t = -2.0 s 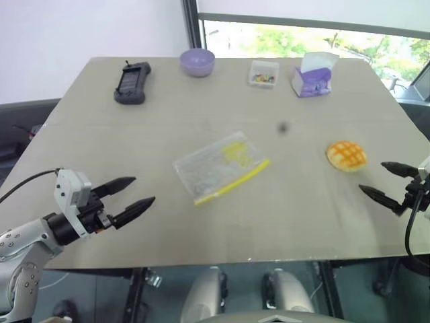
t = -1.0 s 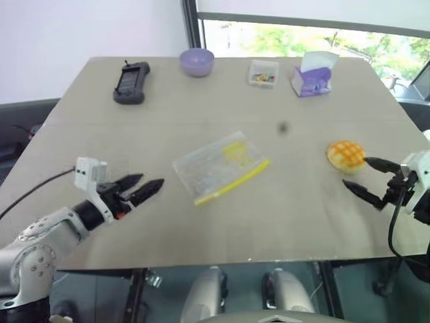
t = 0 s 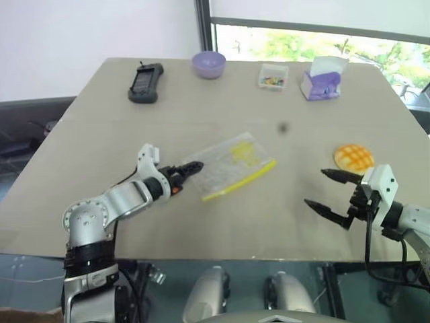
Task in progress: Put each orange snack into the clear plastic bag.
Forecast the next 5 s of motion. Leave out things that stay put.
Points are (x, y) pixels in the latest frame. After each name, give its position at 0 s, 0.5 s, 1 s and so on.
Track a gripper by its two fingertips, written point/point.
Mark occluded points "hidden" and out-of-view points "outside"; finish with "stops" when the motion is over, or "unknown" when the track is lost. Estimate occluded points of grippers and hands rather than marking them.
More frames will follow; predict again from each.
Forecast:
clear plastic zip bag: (228, 166) (242, 167) (239, 164) (248, 161) (255, 158) (259, 154) (255, 141) (246, 139) (239, 139) (230, 135) (228, 135)
round orange bun: (354, 159) (355, 160) (353, 159) (355, 159) (355, 159) (354, 159) (351, 158) (349, 157) (343, 154) stops
left gripper: (200, 168)/(204, 164) (204, 179)/(208, 176) (200, 173)/(204, 170) (211, 167)/(215, 163) (222, 159)/(226, 156) (225, 153)/(228, 152) (225, 135)/(227, 134) (217, 133)/(219, 132) (197, 145)/(200, 147) (217, 141)/(228, 153) (224, 148)/(234, 160)
right gripper: (320, 170)/(304, 200) (324, 170)/(304, 198) (299, 164)/(284, 194) (288, 163)/(274, 191) (291, 163)/(277, 191) (296, 160)/(281, 188) (271, 154)/(259, 182) (269, 147)/(265, 154) (265, 139)/(263, 142) (255, 131)/(253, 134) (251, 132)/(249, 135)

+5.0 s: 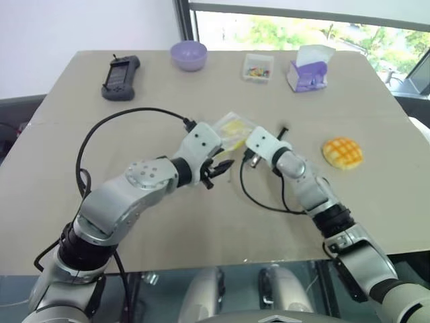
clear plastic zip bag: (228, 135) (228, 136) (228, 136) (227, 134) (227, 133) (229, 136) (228, 137) (228, 137) (231, 135) (236, 132) (240, 129)
left gripper: (224, 148)/(234, 160) (225, 143)/(234, 154) (228, 149)/(230, 151) (218, 144)/(219, 146) (212, 143)/(214, 146) (212, 143)/(214, 147) (203, 142)/(217, 159) (198, 145)/(212, 162) (208, 144)/(214, 153) (214, 139)/(217, 142) (216, 136)/(218, 137)
right gripper: (251, 132)/(249, 135) (250, 132)/(248, 135) (250, 132)/(248, 135) (255, 133)/(253, 136) (260, 130)/(257, 134) (259, 133)/(257, 135) (255, 131)/(253, 134) (255, 132)/(253, 135) (258, 134)/(256, 137) (262, 136)/(260, 140) (277, 135)/(272, 142)

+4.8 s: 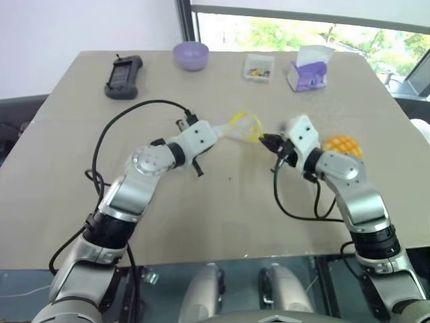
clear plastic zip bag: (237, 130) (244, 129) (243, 128) (244, 129) (244, 129) (243, 130) (244, 131) (243, 132) (235, 134) (230, 135) (237, 133)
left gripper: (216, 137)/(218, 138) (216, 135)/(218, 136) (219, 133)/(220, 135) (221, 135)/(222, 136) (219, 135)/(220, 136) (222, 138)/(223, 139) (222, 139)/(224, 141) (222, 142)/(224, 143) (218, 145)/(219, 147) (212, 147)/(214, 149) (213, 142)/(215, 143)
right gripper: (261, 134)/(259, 138) (300, 137)/(292, 149) (259, 132)/(254, 139) (239, 122)/(235, 133) (245, 109)/(236, 133) (239, 112)/(233, 136) (241, 114)/(235, 138) (244, 116)/(239, 141) (261, 128)/(257, 141) (271, 137)/(268, 139) (277, 126)/(269, 135)

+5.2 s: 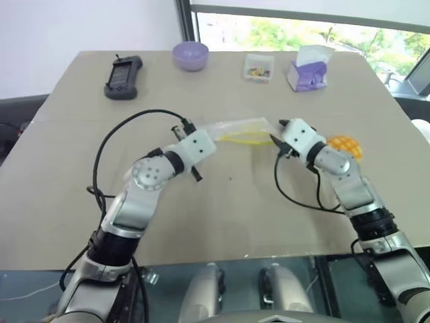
round orange bun: (343, 151) (343, 151) (343, 151) (342, 151) (341, 151) (343, 152) (349, 155) (351, 157) (343, 150) (288, 140) (272, 137)
left gripper: (214, 139)/(215, 141) (214, 136)/(215, 138) (220, 138)/(221, 140) (224, 143)/(226, 145) (221, 141)/(222, 142) (216, 135)/(218, 137) (213, 133)/(215, 134) (213, 131)/(214, 132) (215, 129)/(216, 131) (218, 129)/(220, 131) (219, 131)/(220, 133)
right gripper: (279, 121)/(269, 134) (266, 129)/(260, 139) (252, 133)/(249, 136) (257, 130)/(251, 143) (267, 121)/(254, 147) (296, 121)/(280, 146) (342, 132)/(322, 146) (359, 143)/(335, 154) (351, 145)/(335, 151) (296, 136)/(283, 143) (281, 134)/(269, 141)

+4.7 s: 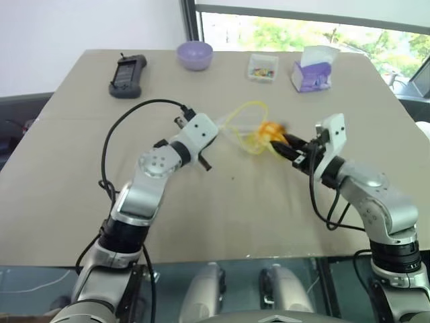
clear plastic zip bag: (243, 128) (245, 128) (233, 130) (220, 132) (226, 126) (240, 122) (249, 128) (248, 132) (244, 133) (246, 136) (241, 142)
round orange bun: (273, 138) (271, 137) (264, 137) (256, 139) (266, 130) (282, 131) (288, 153) (281, 155) (268, 142) (271, 135) (258, 148)
left gripper: (218, 131)/(219, 133) (219, 131)/(221, 133) (225, 136)/(226, 138) (233, 142)/(234, 144) (228, 144)/(229, 146) (221, 139)/(223, 141) (223, 131)/(225, 134) (227, 135)/(229, 137) (234, 142)/(236, 145) (235, 151)/(237, 154) (238, 151)/(240, 155)
right gripper: (282, 134)/(269, 141) (281, 133)/(268, 141) (274, 133)/(263, 141) (264, 134)/(254, 143) (274, 127)/(264, 134) (291, 128)/(280, 136) (297, 148)/(287, 157) (290, 151)/(281, 160) (276, 139)/(267, 147) (279, 130)/(267, 136) (265, 142)/(256, 151)

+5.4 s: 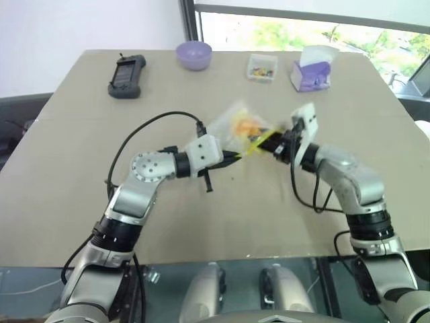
clear plastic zip bag: (236, 133) (241, 134) (239, 136) (243, 135) (252, 134) (248, 137) (246, 134) (249, 120) (254, 101) (253, 135) (247, 142)
round orange bun: (249, 130) (254, 132) (252, 134) (259, 135) (265, 140) (260, 140) (260, 140) (265, 126) (273, 103) (268, 137) (260, 146)
left gripper: (239, 153)/(241, 157) (238, 152)/(240, 156) (240, 152)/(242, 156) (237, 144)/(239, 148) (229, 132)/(232, 136) (227, 129)/(231, 132) (227, 127)/(230, 130) (225, 109)/(228, 111) (222, 79)/(226, 81) (228, 143)/(230, 145) (228, 142)/(229, 146)
right gripper: (259, 129)/(248, 137) (261, 131)/(252, 139) (259, 133)/(249, 140) (266, 125)/(253, 139) (282, 118)/(266, 142) (290, 129)/(276, 156) (286, 142)/(278, 157) (288, 119)/(286, 124) (298, 74)/(296, 79) (292, 151)/(290, 155) (274, 133)/(268, 151)

